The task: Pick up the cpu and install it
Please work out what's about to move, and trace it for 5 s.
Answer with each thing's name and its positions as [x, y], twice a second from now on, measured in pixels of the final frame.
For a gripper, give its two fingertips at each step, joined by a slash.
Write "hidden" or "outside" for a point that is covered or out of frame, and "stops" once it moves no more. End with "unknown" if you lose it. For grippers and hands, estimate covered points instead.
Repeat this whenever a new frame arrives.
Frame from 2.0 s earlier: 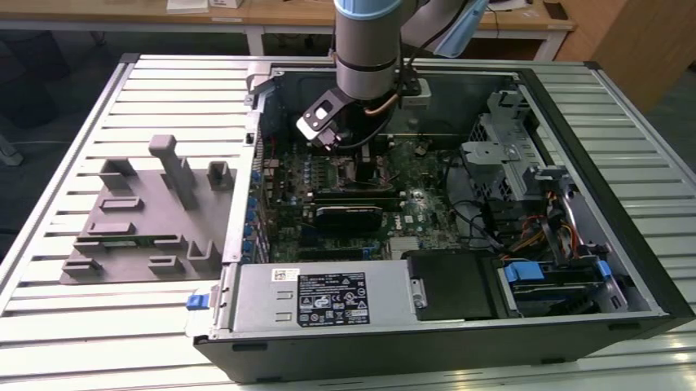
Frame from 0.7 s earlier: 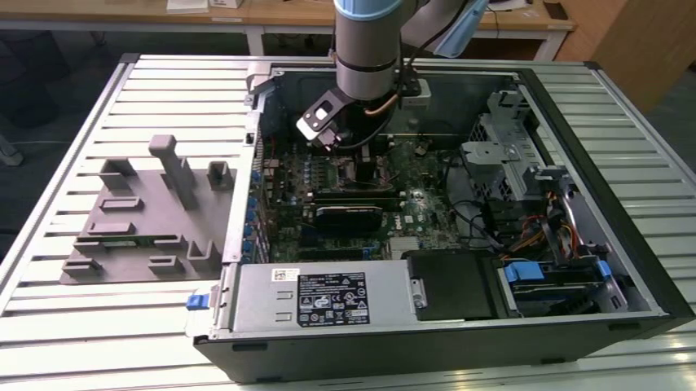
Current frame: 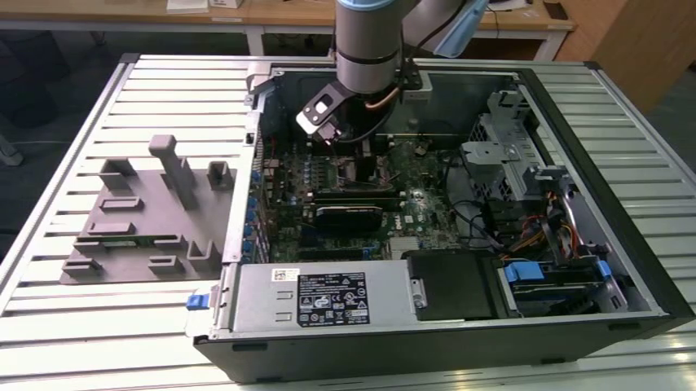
gripper: [362, 181]/[360, 158] [363, 177]/[361, 154] [363, 173]/[361, 150] [363, 172]/[361, 150] [363, 171]/[361, 152] [362, 167]/[362, 158] [362, 163]/[362, 161] [362, 162]/[362, 162] [364, 162]/[364, 162] stops

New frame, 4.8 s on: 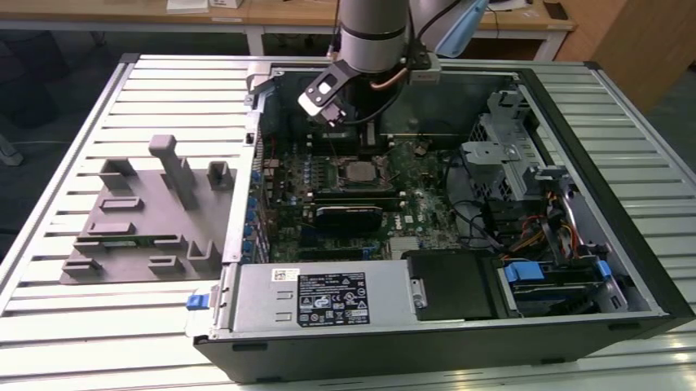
gripper: [365, 158]/[365, 158] [366, 154]/[366, 154] [366, 149]/[366, 149] [366, 148]/[366, 147] [367, 147]/[366, 147] [367, 147]/[367, 147] [367, 146]/[367, 146] [367, 143]/[367, 143] [367, 143]/[367, 143] [370, 143]/[370, 143] [376, 143]/[376, 143]

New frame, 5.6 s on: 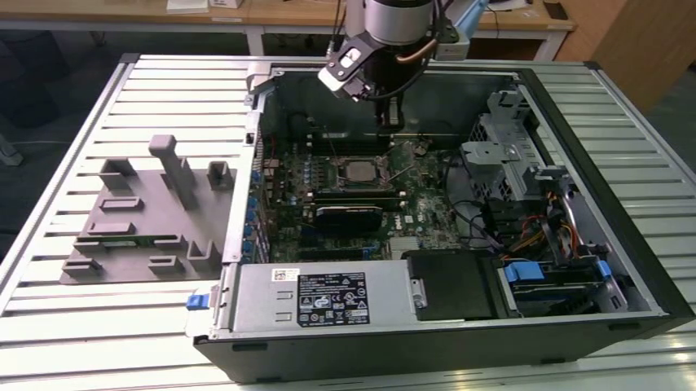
gripper: [385, 143]/[384, 143] [392, 143]/[392, 143] [399, 143]/[399, 143] [407, 143]/[407, 143] [414, 143]/[414, 143] [419, 143]/[419, 143] [423, 143]/[423, 143] [424, 144]/[424, 144] [424, 147]/[424, 147] stops

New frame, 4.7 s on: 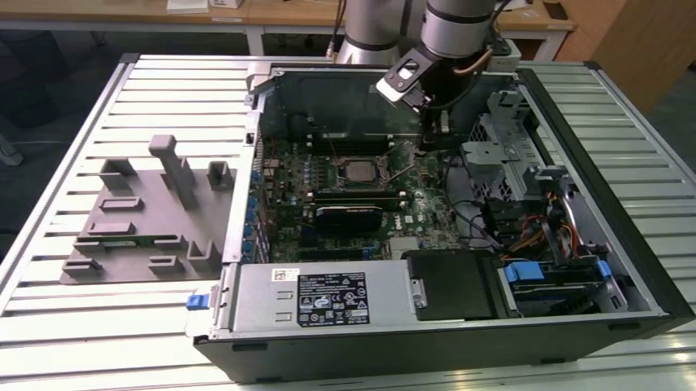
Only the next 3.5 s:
gripper: [425, 150]/[425, 150] [424, 153]/[424, 153] [423, 155]/[423, 155] [423, 156]/[423, 155] [420, 155]/[420, 155] [413, 155]/[413, 155] [405, 155]/[405, 155] [397, 155]/[397, 155]

